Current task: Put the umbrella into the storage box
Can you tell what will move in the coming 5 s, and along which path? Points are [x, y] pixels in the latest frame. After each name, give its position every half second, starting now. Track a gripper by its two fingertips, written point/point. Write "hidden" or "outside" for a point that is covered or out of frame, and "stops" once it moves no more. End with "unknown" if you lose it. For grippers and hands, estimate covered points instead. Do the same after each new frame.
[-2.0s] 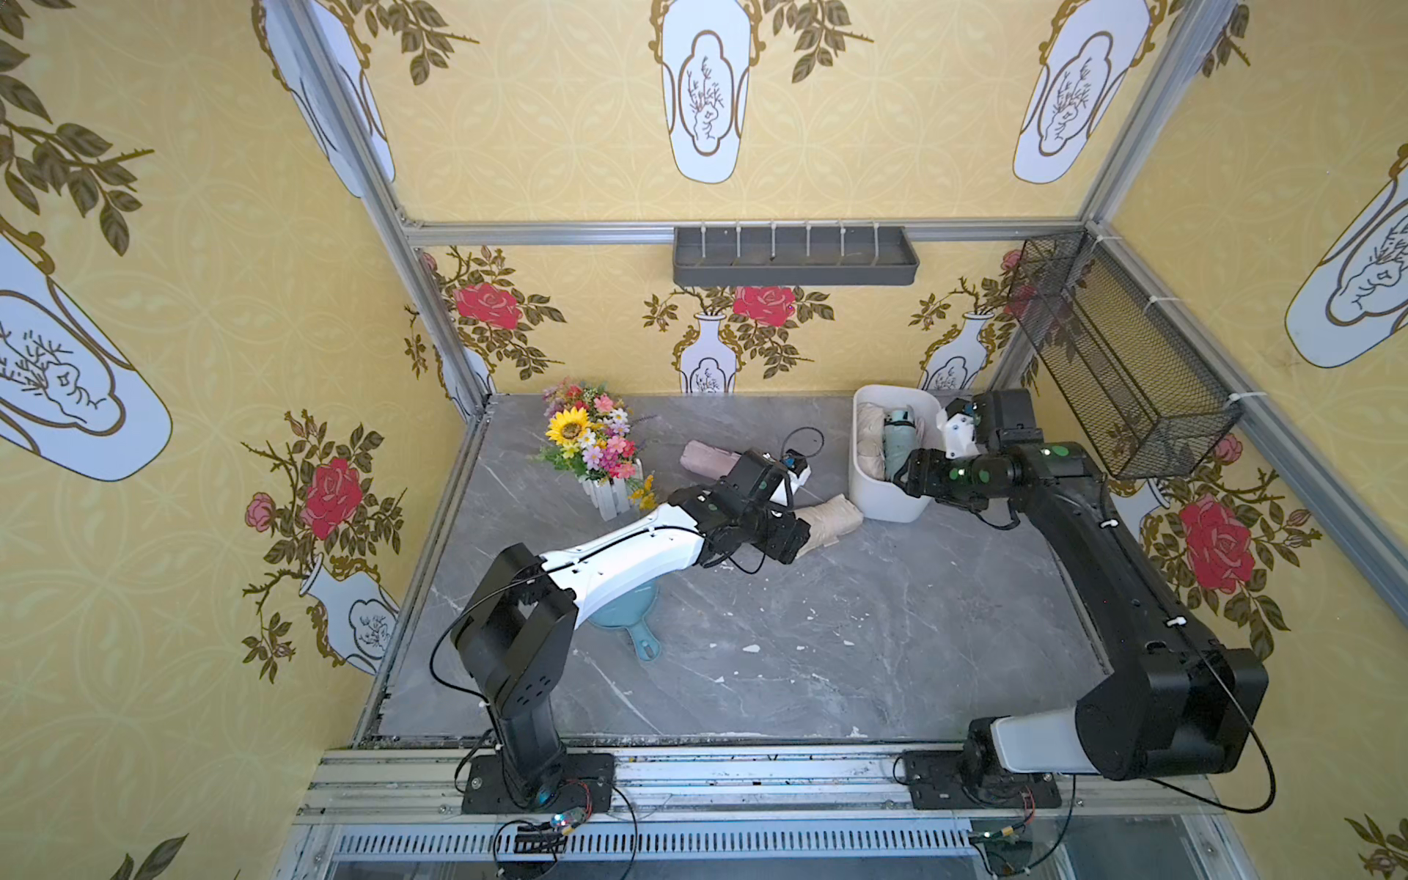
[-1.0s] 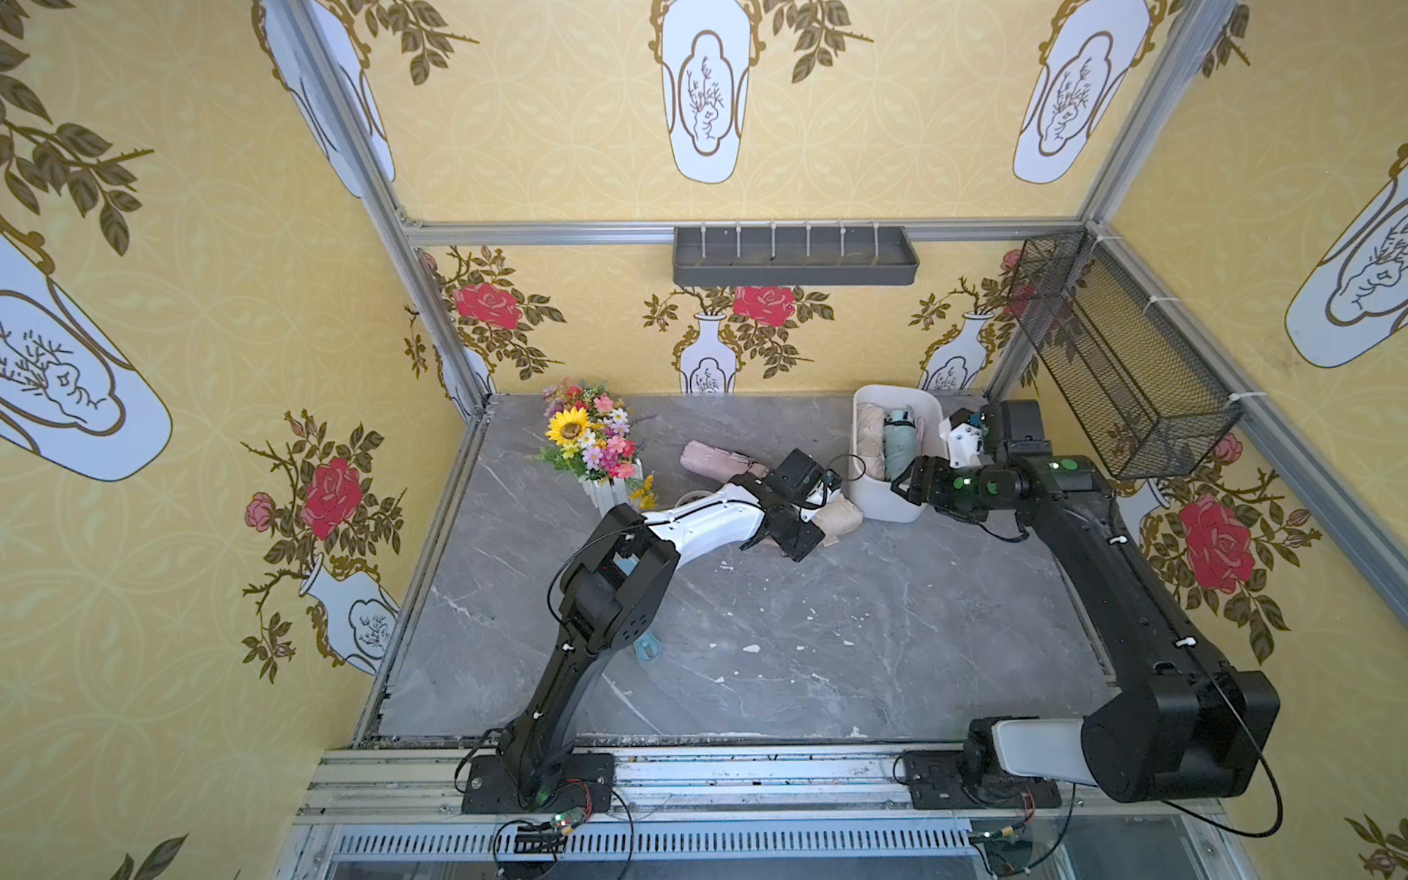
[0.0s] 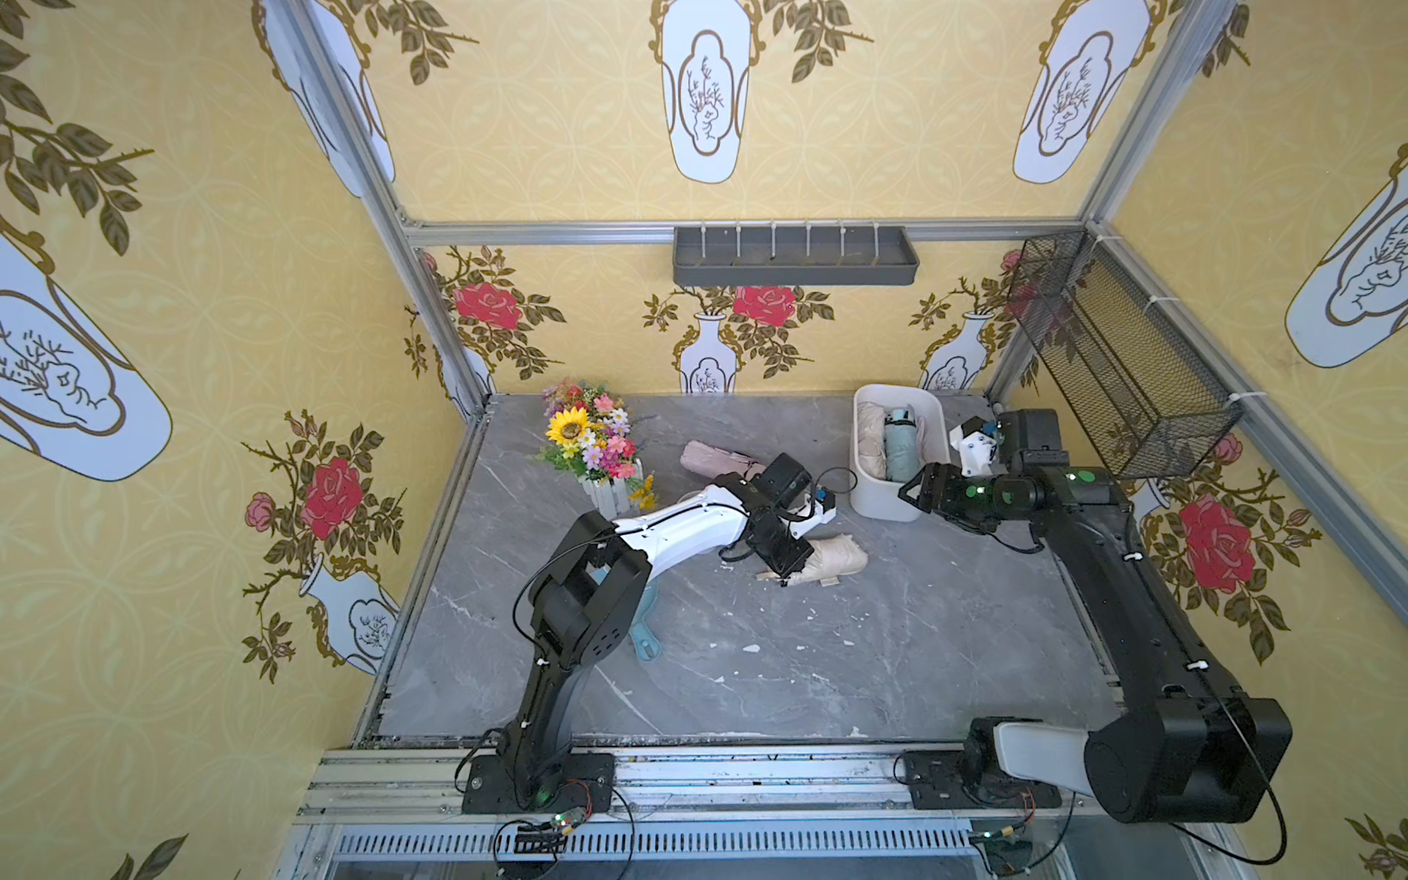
beige folded umbrella: [823, 561] [827, 526] [813, 472] [810, 433] [818, 424] [822, 420] [824, 419] [825, 424] [861, 418] [889, 418] [878, 437]
robot's left gripper: [799, 565]/[802, 567] [804, 539]/[808, 540] [782, 473]/[785, 472] [792, 455]/[794, 454] [798, 451]/[799, 449] [802, 450]/[803, 449] [808, 449]/[810, 448] [799, 460]/[806, 450] [750, 467]/[765, 459] [711, 471]/[738, 460] [693, 475]/[722, 464]
robot's right gripper: [901, 493]/[934, 508] [903, 495]/[931, 510] [898, 486]/[916, 502] [867, 466]/[879, 482] [836, 443]/[850, 459] [813, 431]/[825, 441] [819, 429]/[827, 436] [825, 433]/[833, 438] [878, 427]/[886, 431] [891, 419]/[900, 422] [872, 432]/[881, 434]

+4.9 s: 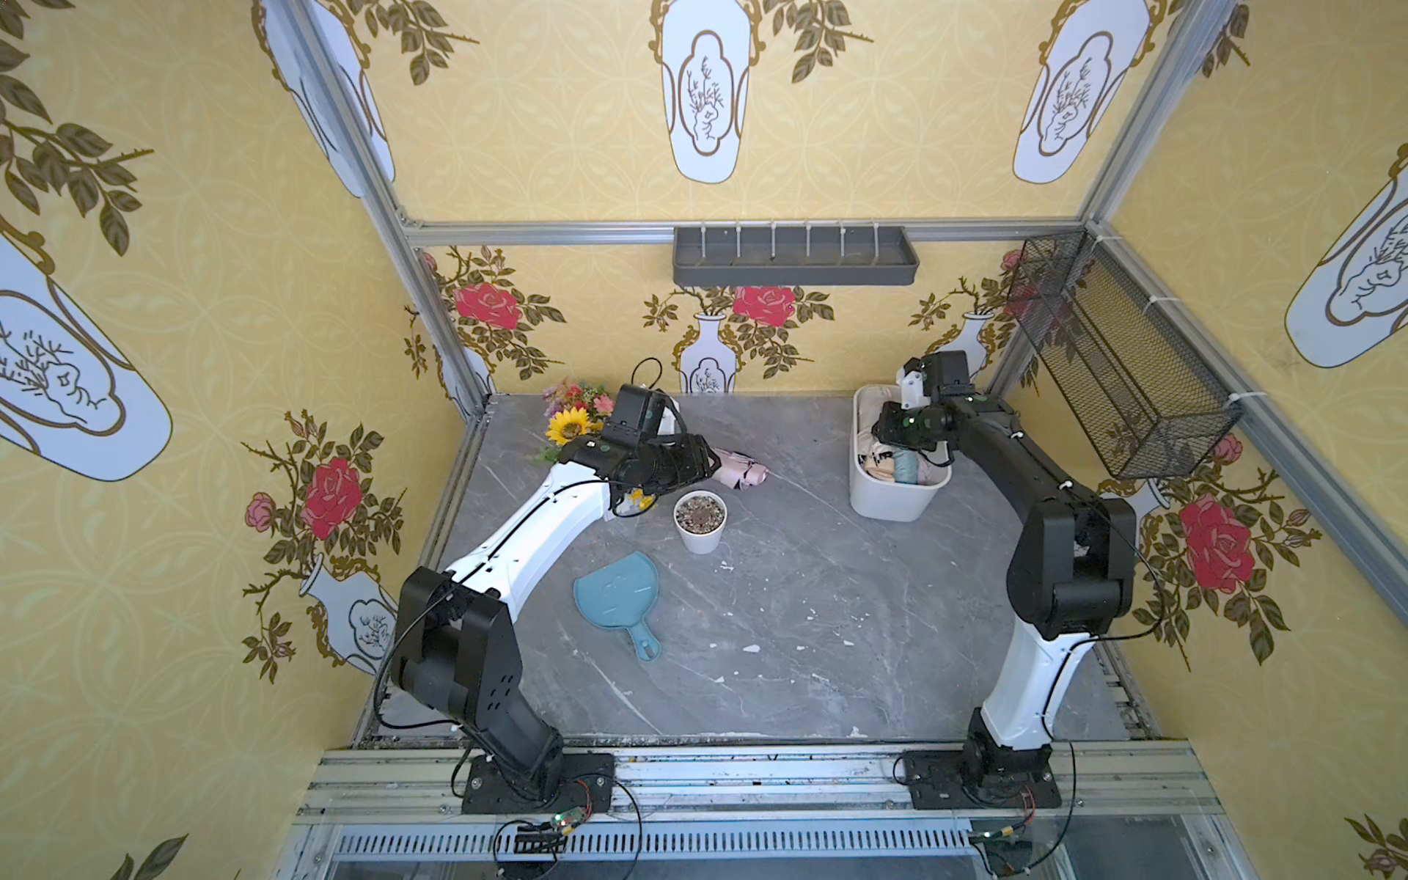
robot's left gripper: [693, 474]/[721, 463] [694, 475]/[722, 463] [691, 476]/[715, 458] [699, 469]/[724, 444] [698, 488]/[729, 456] [701, 502]/[725, 478] [706, 499]/[719, 486] [700, 471]/[729, 445] [700, 481]/[729, 448] [705, 483]/[724, 446] [711, 468]/[720, 447]
robot's right gripper: [874, 430]/[882, 432] [869, 426]/[892, 431] [893, 415]/[925, 422] [893, 455]/[925, 464] [894, 454]/[927, 463] [893, 465]/[926, 473] [894, 471]/[926, 479] stops

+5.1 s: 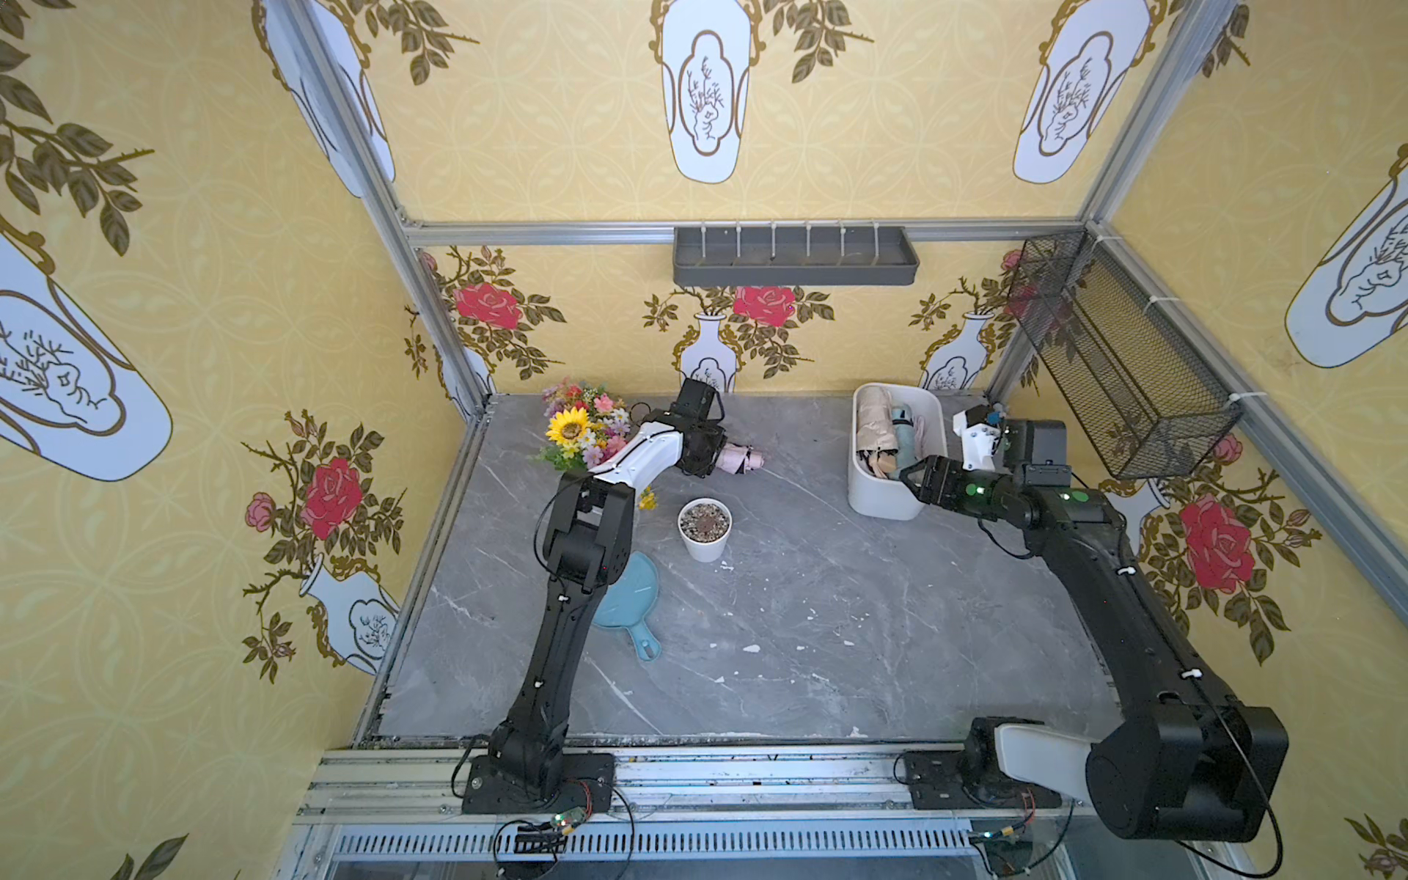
pink folded umbrella: [722, 455] [725, 450] [777, 415] [850, 394] [880, 398] [878, 406] [875, 412] [888, 408] [918, 413] [922, 435] [924, 433]
robot's left gripper: [710, 464]/[717, 448] [712, 451]/[719, 440] [762, 403]/[773, 394] [846, 389]/[855, 381] [873, 392]/[879, 387] [877, 402]/[882, 398] [875, 407]/[880, 403] [826, 414]/[832, 403] [765, 435]/[782, 427] [733, 484]/[754, 477] [710, 490]/[735, 482]
robot's right gripper: [902, 474]/[932, 484] [902, 473]/[931, 483] [922, 483]/[950, 499] [958, 473]/[979, 497] [931, 426]/[950, 440] [887, 429]/[901, 435] [886, 435]/[891, 438] [893, 433]/[896, 435] [923, 429]/[930, 432] [920, 450]/[928, 452] [910, 431]/[954, 434]

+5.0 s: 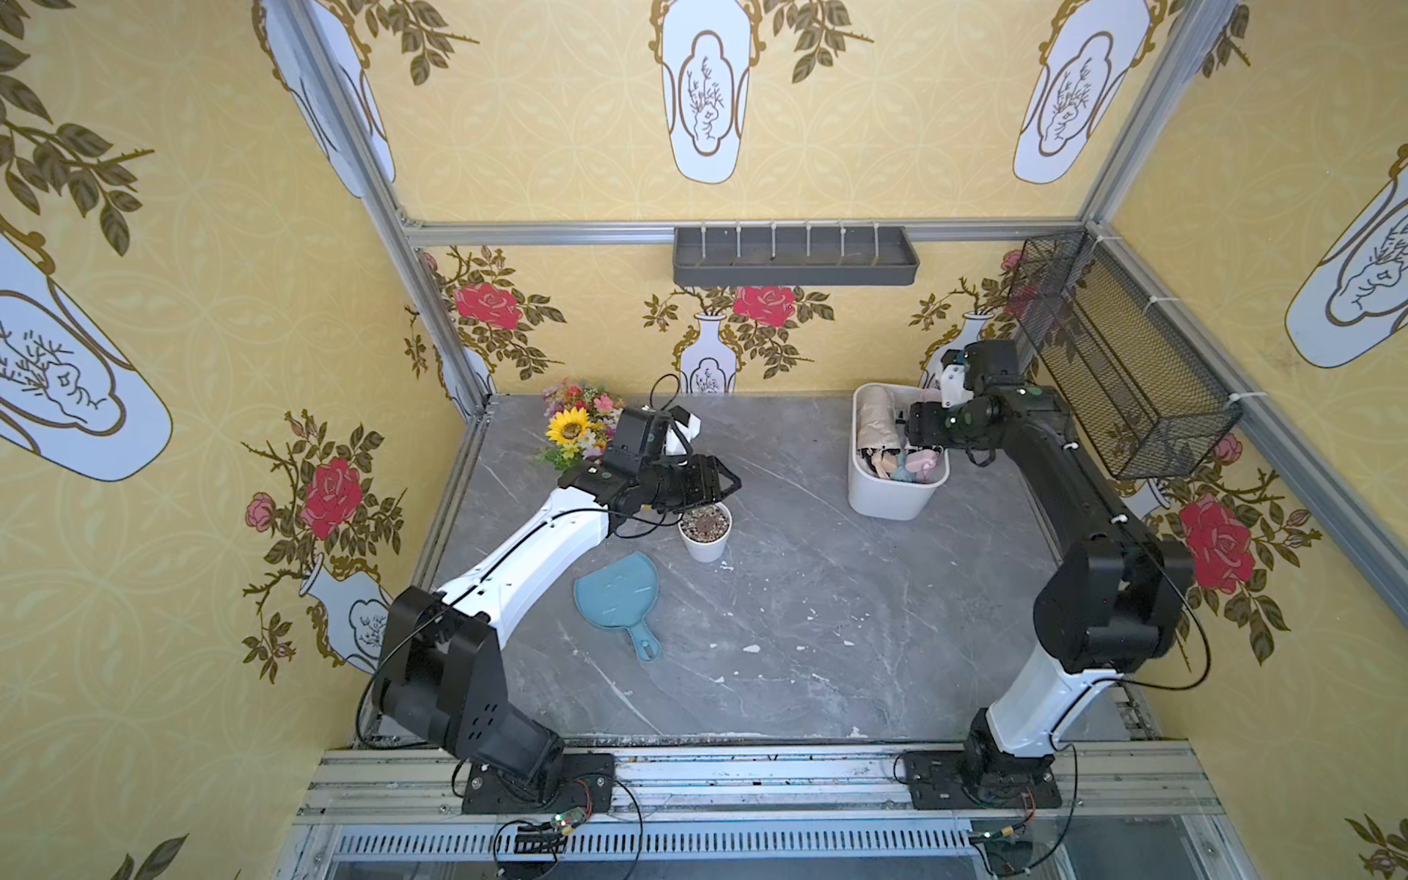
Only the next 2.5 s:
robot's left gripper: [715, 490]/[739, 483] [606, 524]/[655, 512] [529, 557]/[577, 538] [521, 560]/[562, 540] [503, 518]/[555, 502] [516, 557]/[566, 542]
robot's right gripper: [907, 431]/[949, 433] [918, 527]/[965, 539] [919, 555]/[968, 564] [921, 540]/[968, 549] [899, 541]/[947, 544] [900, 536]/[950, 539]

